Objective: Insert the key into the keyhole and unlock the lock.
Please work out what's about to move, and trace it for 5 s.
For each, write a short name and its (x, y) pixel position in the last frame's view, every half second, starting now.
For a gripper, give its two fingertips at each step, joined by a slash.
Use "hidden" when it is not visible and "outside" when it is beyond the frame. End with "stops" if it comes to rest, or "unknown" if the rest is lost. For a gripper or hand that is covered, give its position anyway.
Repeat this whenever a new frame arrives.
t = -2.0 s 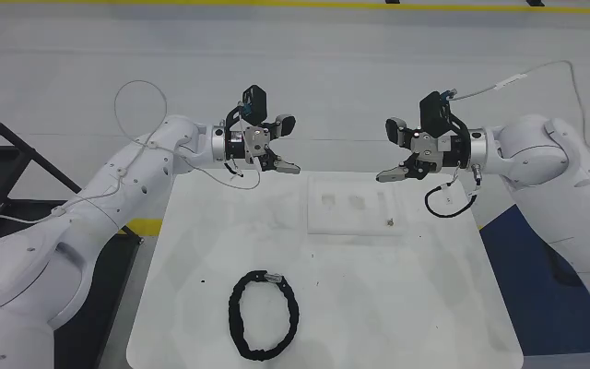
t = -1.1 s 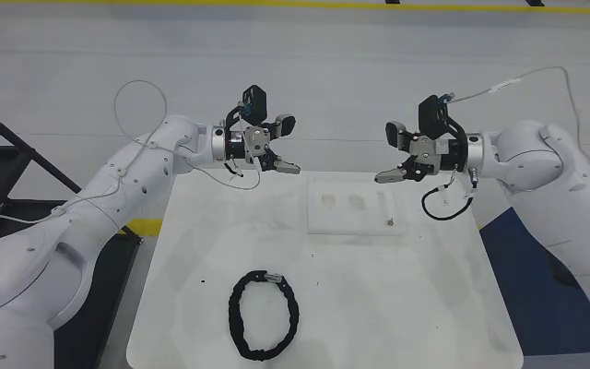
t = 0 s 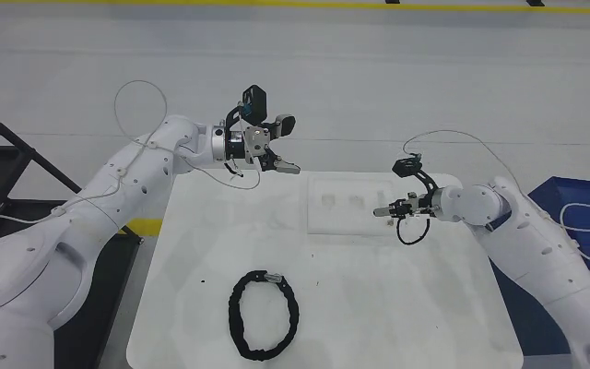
small metal key: (390, 222) (390, 222) (390, 222) (390, 222) (390, 222) (390, 222) (390, 222) (389, 220) (384, 212) (378, 211) (384, 200)
robot's right gripper: (372, 214)/(405, 202) (367, 217)/(403, 211) (367, 216)/(403, 211) (365, 221)/(403, 219) (371, 223)/(401, 222) (379, 222)/(391, 222) (384, 222)/(389, 222) (388, 219)/(388, 219) (386, 209)/(387, 209) (375, 212)/(375, 212) (387, 198)/(387, 198)

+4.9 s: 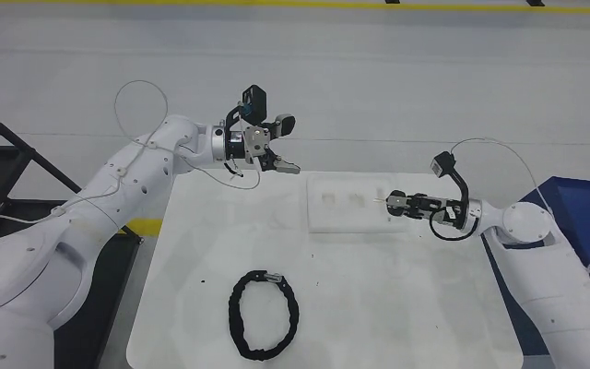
robot's left gripper: (294, 120)/(301, 171) (294, 120)/(301, 171) (288, 163)/(292, 210) (292, 207)/(286, 258) (283, 233)/(269, 284) (283, 232)/(270, 284) (283, 232)/(274, 285) (270, 245)/(261, 299) (276, 253)/(268, 297) (277, 265)/(272, 292) (280, 273)/(280, 274)

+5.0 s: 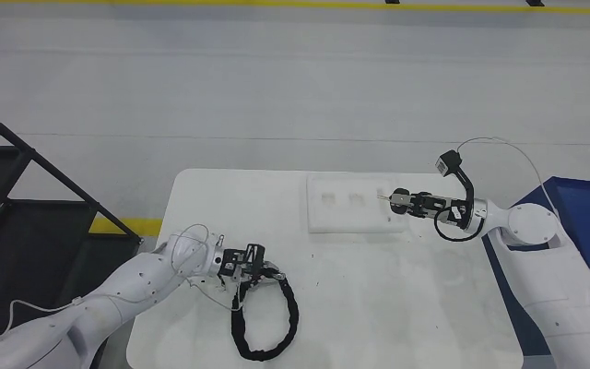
small metal key: (387, 197) (386, 200) (381, 211) (382, 218) (382, 225) (381, 231) (380, 235) (378, 238) (375, 237) stops
black chain lock: (265, 314) (270, 295) (292, 272) (321, 263) (339, 256) (341, 253) stops
robot's left gripper: (280, 273)/(280, 274) (286, 253)/(285, 255) (308, 240)/(308, 243) (341, 236)/(340, 238) (355, 232)/(354, 234) (357, 234)/(357, 236) (357, 230)/(357, 232) (362, 233)/(362, 235) stops
robot's right gripper: (388, 197)/(388, 198) (388, 197)/(388, 198) (382, 210)/(382, 210) (384, 221)/(384, 221) (383, 221)/(383, 221) (379, 225)/(379, 225) (380, 235)/(380, 235) (378, 238)/(378, 237) (373, 238)/(374, 238) stops

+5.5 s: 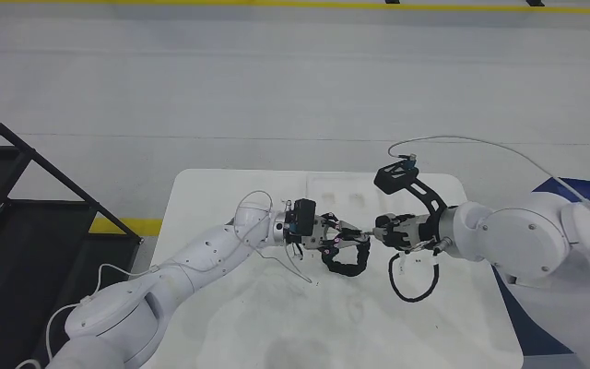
small metal key: (372, 232) (375, 230) (371, 234) (371, 234) (370, 234) (369, 234) (368, 232) (368, 229) (365, 226) (361, 224) (360, 223)
black chain lock: (346, 254) (345, 254) (344, 254) (344, 254) (344, 254) (344, 253) (345, 253) (343, 254) (338, 256) (333, 256) (332, 253)
robot's left gripper: (363, 234)/(363, 236) (362, 234)/(362, 236) (360, 232)/(360, 234) (361, 233)/(361, 235) (361, 232)/(361, 234) (363, 234)/(363, 236) (362, 233)/(362, 235) (365, 233)/(364, 235) (356, 234)/(355, 236) (348, 227)/(348, 229) (350, 223)/(349, 225)
robot's right gripper: (373, 232)/(373, 232) (372, 229)/(373, 229) (370, 235)/(371, 235) (369, 235)/(370, 235) (369, 235)/(370, 234) (367, 235)/(368, 235) (364, 234)/(367, 233) (353, 258)/(385, 208) (364, 266)/(386, 204) (363, 265)/(384, 202) (360, 276)/(371, 204)

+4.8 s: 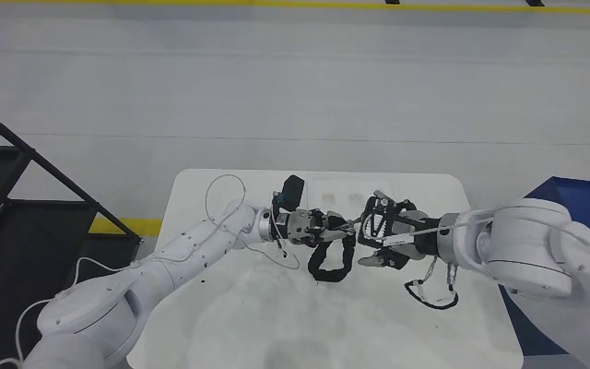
small metal key: (359, 222) (360, 224) (360, 226) (362, 229) (361, 231) (361, 233) (362, 236) (353, 249) (348, 265) stops
black chain lock: (331, 254) (332, 253) (332, 253) (333, 254) (333, 256) (337, 260) (346, 266) (340, 273) (335, 275) stops
robot's left gripper: (349, 225)/(348, 227) (350, 222)/(350, 224) (351, 226)/(351, 228) (351, 228)/(351, 230) (353, 231)/(353, 233) (355, 235)/(355, 236) (355, 236)/(355, 238) (334, 246)/(334, 247) (329, 253)/(328, 264) (327, 185)/(324, 237) (295, 118)/(296, 178)
robot's right gripper: (361, 269)/(376, 198) (356, 282)/(364, 210) (363, 268)/(370, 196) (368, 256)/(370, 202) (364, 240)/(364, 220) (361, 231)/(361, 230) (363, 232)/(364, 231) (365, 266)/(381, 206) (371, 271)/(384, 210) (375, 254)/(380, 193) (386, 198)/(392, 144)

